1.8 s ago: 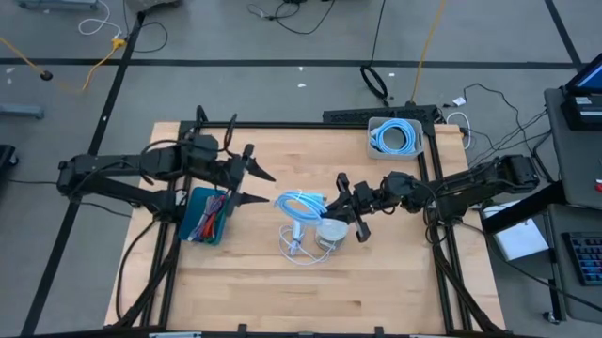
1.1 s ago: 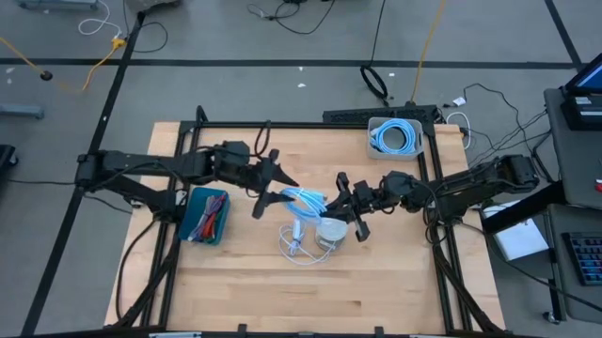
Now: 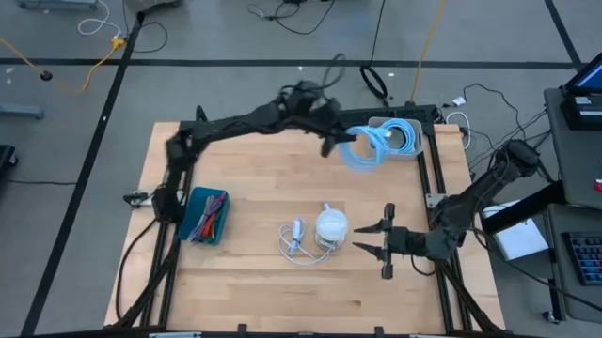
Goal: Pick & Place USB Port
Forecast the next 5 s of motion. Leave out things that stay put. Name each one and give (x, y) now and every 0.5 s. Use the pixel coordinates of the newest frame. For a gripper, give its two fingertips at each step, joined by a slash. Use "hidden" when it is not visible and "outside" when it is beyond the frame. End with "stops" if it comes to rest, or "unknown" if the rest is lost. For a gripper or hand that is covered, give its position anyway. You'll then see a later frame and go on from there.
light blue coiled cable: (363, 146) (353, 167) (343, 187) (341, 190) (343, 193) (348, 181) (366, 155) (382, 146) (383, 136) (386, 133) (389, 134)
robot's left gripper: (354, 136)/(354, 138) (338, 143)/(338, 146) (340, 173)/(338, 176) (339, 172)/(338, 175) (342, 177)/(341, 180) (325, 195)/(322, 203) (303, 183)/(301, 193) (279, 214)/(278, 224) (279, 229)/(277, 239) (279, 226)/(278, 235) (277, 225)/(276, 234)
robot's right gripper: (353, 245)/(354, 234) (370, 204)/(375, 196) (363, 186)/(368, 177) (353, 192)/(356, 180) (348, 195)/(351, 185) (355, 179)/(355, 177) (382, 150)/(383, 150) (401, 143)/(402, 143) (390, 137)/(390, 137) (402, 117)/(403, 117) (402, 127)/(402, 127)

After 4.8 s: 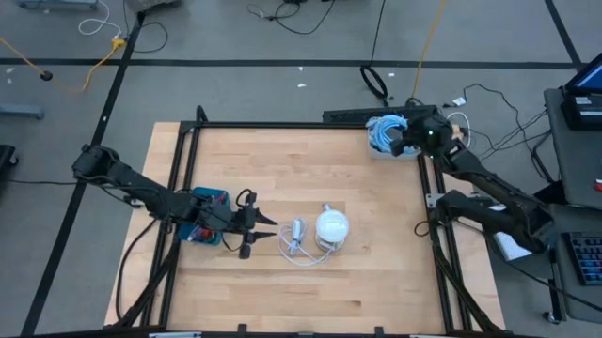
light blue coiled cable: (388, 133) (390, 135) (391, 138) (392, 140) (392, 142) (392, 144) (393, 144) (396, 144) (396, 144) (398, 141) (397, 138)
robot's right gripper: (401, 124)/(401, 124) (405, 132)/(406, 132) (417, 147)/(418, 146) (416, 151)/(421, 149) (409, 151)/(423, 143) (396, 144)/(411, 137) (375, 160)/(383, 153) (394, 176)/(394, 176) (405, 170)/(405, 170) (411, 161)/(411, 161) (407, 154)/(407, 154)

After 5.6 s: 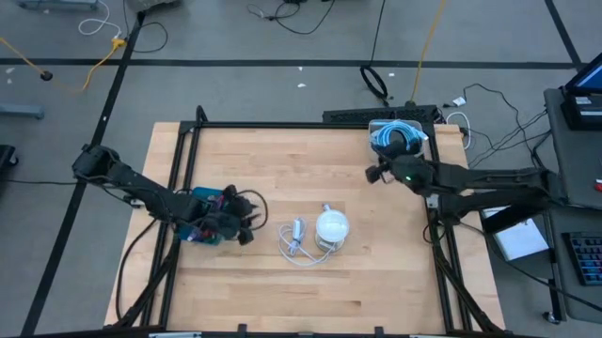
robot's left gripper: (259, 208)/(262, 215) (233, 194)/(236, 199) (232, 189)/(235, 193) (219, 188)/(221, 193) (216, 180)/(219, 184) (215, 175)/(218, 179) (213, 170)/(217, 174) (213, 170)/(217, 174) (218, 176)/(222, 180) (228, 203)/(229, 208) (227, 211)/(228, 216)
robot's right gripper: (378, 145)/(378, 145) (356, 167)/(356, 167) (356, 178)/(356, 178) (352, 189)/(352, 189) (349, 193)/(349, 193) (368, 170)/(368, 170) (397, 155)/(397, 155) (381, 169)/(381, 169) stops

